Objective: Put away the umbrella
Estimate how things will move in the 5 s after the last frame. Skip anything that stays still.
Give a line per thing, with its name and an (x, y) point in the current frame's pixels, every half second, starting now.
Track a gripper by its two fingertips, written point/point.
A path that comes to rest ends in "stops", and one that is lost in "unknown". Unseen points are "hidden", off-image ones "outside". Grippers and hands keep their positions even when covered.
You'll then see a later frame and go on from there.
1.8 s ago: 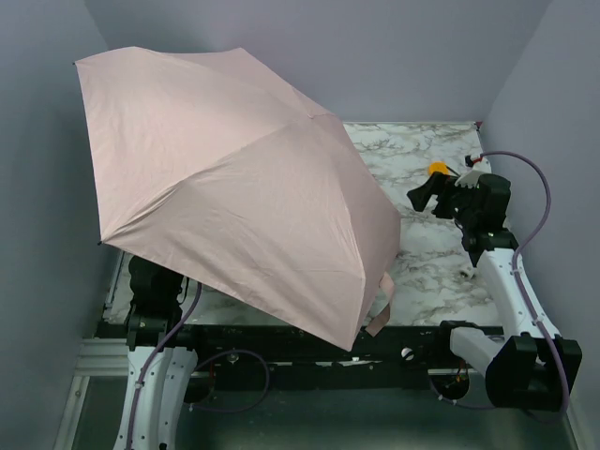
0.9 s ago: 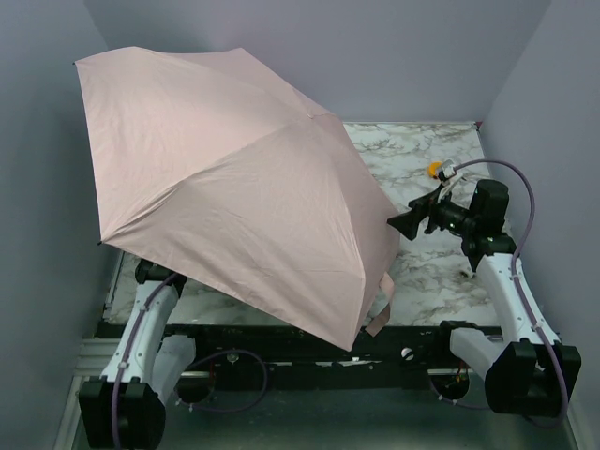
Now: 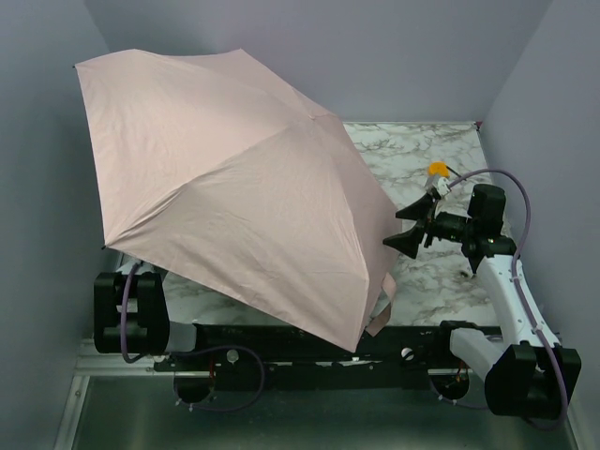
pink umbrella: (244, 189) (242, 161) (260, 107) (289, 73) (347, 83) (373, 96) (386, 121) (389, 172) (395, 214) (397, 218) (390, 201)
robot's left gripper: (254, 194)/(256, 197) (257, 189)/(257, 189) (252, 138)/(252, 138) (316, 151)/(317, 151) (367, 166)/(368, 166) (399, 180)/(401, 180) (403, 184)/(408, 185) (357, 185)/(371, 202) (382, 166)/(389, 181) (400, 169)/(401, 170) (394, 155)/(395, 155)
robot's right gripper: (385, 239)/(396, 213) (389, 226)/(405, 205) (419, 177)/(445, 147) (404, 206)/(414, 182) (397, 168)/(400, 153) (379, 156)/(382, 150) (376, 153)/(376, 153) (382, 190)/(382, 189) (382, 204)/(381, 203) (381, 205)/(380, 200) (375, 190)/(376, 183)

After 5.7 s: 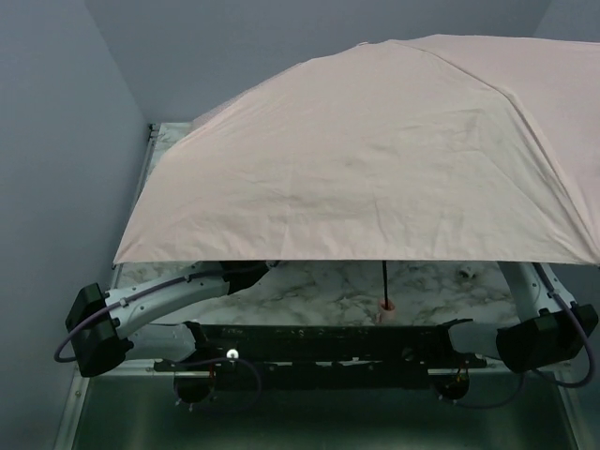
pink umbrella: (377, 169) (385, 213) (388, 219) (377, 210) (345, 158) (371, 165) (372, 151) (370, 174) (370, 193) (359, 165) (379, 172)
robot's left gripper: (350, 162)/(364, 180) (343, 159)/(354, 181) (371, 149)/(372, 165) (367, 160)/(367, 161) (340, 124)/(341, 124) (360, 125)/(363, 125) (335, 145)/(352, 159) (362, 140)/(371, 149) (367, 142)/(368, 142) (353, 136)/(354, 135) (363, 135)/(365, 135)
robot's right gripper: (362, 170)/(362, 169) (363, 191)/(362, 190) (361, 196)/(360, 194) (366, 203)/(351, 188) (342, 176)/(344, 154) (344, 177)/(345, 174) (351, 189)/(350, 188) (357, 203)/(356, 201) (358, 198)/(356, 177) (354, 183)/(360, 166) (352, 172)/(352, 171)

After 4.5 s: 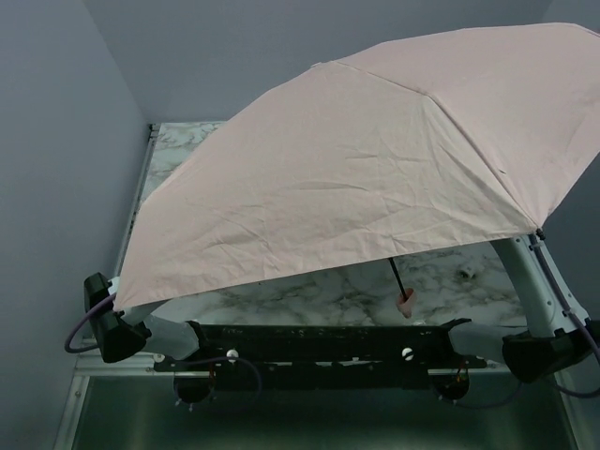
pink umbrella: (358, 165) (377, 172) (377, 183) (376, 195) (377, 212) (377, 196) (375, 193) (372, 190) stops
robot's left gripper: (353, 135)/(354, 135) (364, 135)/(365, 135) (325, 151)/(341, 163) (366, 138)/(377, 151) (379, 142)/(380, 143) (375, 142)/(376, 142) (349, 136)/(354, 149) (351, 123)/(355, 131) (354, 111)/(361, 112) (361, 107)/(364, 106) (364, 115)/(365, 115)
robot's right gripper: (354, 182)/(360, 166) (352, 172)/(353, 171) (360, 178)/(360, 176) (363, 190)/(361, 189) (364, 192)/(363, 189) (361, 186)/(361, 184) stops

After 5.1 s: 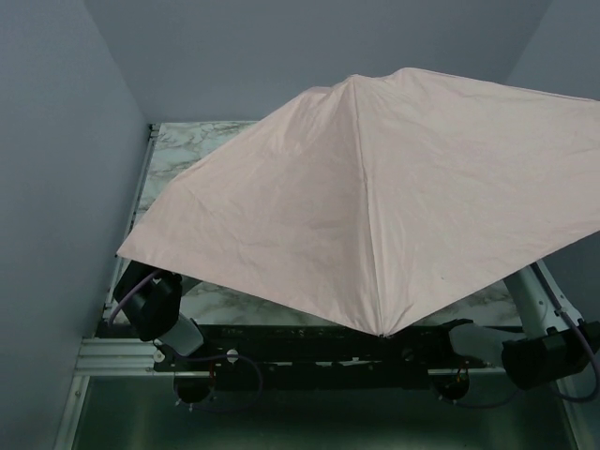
pink umbrella: (371, 189) (363, 186) (351, 167) (331, 147) (310, 130) (320, 137) (347, 153) (359, 142) (371, 117) (372, 151) (376, 146)
robot's left gripper: (364, 121)/(365, 121) (351, 150)/(352, 150) (331, 132)/(332, 132) (321, 76)/(323, 75) (313, 95)/(315, 94) (373, 161)/(375, 160) (371, 174)/(375, 173) (362, 271)/(368, 288) (272, 240)/(285, 284) (263, 215)/(285, 234) (300, 246)/(302, 246)
robot's right gripper: (359, 185)/(359, 184) (353, 191)/(353, 190) (361, 206)/(366, 189) (364, 222)/(364, 220) (357, 199)/(357, 197) (355, 182)/(356, 181) (356, 194)/(358, 193) (370, 169)/(372, 167) (386, 137)/(388, 134) (398, 162)/(399, 158) (396, 161)/(397, 157)

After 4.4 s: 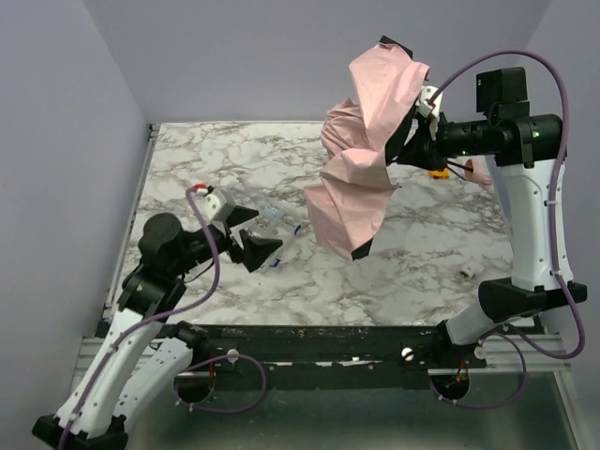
pink umbrella: (371, 152) (375, 147) (379, 143) (373, 154) (363, 177) (353, 185) (357, 164) (369, 162) (364, 172) (366, 135) (366, 129)
clear plastic parts box: (265, 234) (265, 234) (265, 234) (232, 215) (227, 212) stops
robot's left gripper: (261, 213)/(283, 240) (288, 236)/(298, 240) (289, 249)/(292, 249) (259, 223)/(276, 220) (262, 227)/(282, 236) (253, 212)/(273, 240) (269, 241)/(283, 260) (279, 236)/(288, 272) (264, 223)/(278, 267) (274, 231)/(285, 267) (275, 232)/(285, 267)
robot's right gripper: (397, 158)/(398, 154) (397, 164)/(398, 160) (403, 155)/(404, 152) (400, 163)/(401, 160) (387, 171)/(387, 167) (378, 193)/(378, 190) (380, 167)/(380, 164) (392, 171)/(393, 167) (389, 184)/(390, 181) (388, 147)/(389, 143) (387, 142)/(388, 138)

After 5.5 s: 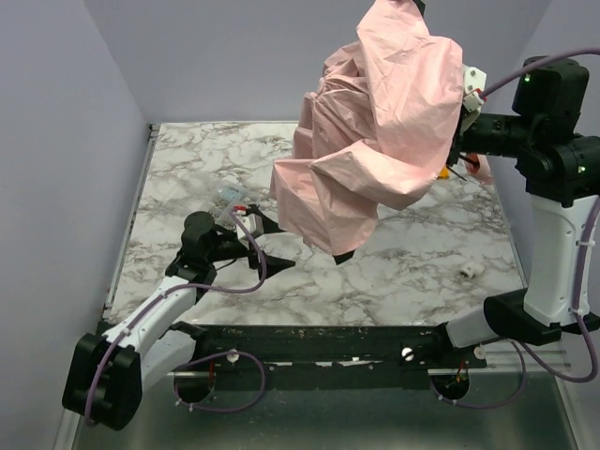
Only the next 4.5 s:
pink umbrella: (373, 133) (381, 144) (382, 146) (388, 154) (379, 184) (375, 152) (379, 176) (382, 160) (384, 146) (389, 152)
robot's left gripper: (289, 230)/(296, 262) (299, 222)/(303, 252) (314, 249)/(311, 261) (308, 244)/(308, 244) (306, 211)/(306, 211) (295, 245)/(295, 245) (290, 235)/(290, 235) (282, 238)/(282, 238) (280, 247)/(280, 247) (283, 245)/(283, 245)
robot's right gripper: (393, 141)/(394, 136) (400, 150)/(401, 145) (400, 152)/(401, 146) (401, 163)/(402, 158) (395, 194)/(395, 189) (392, 162)/(392, 158) (390, 184)/(390, 179) (396, 174)/(396, 169) (399, 153)/(400, 149) (398, 160)/(397, 156)

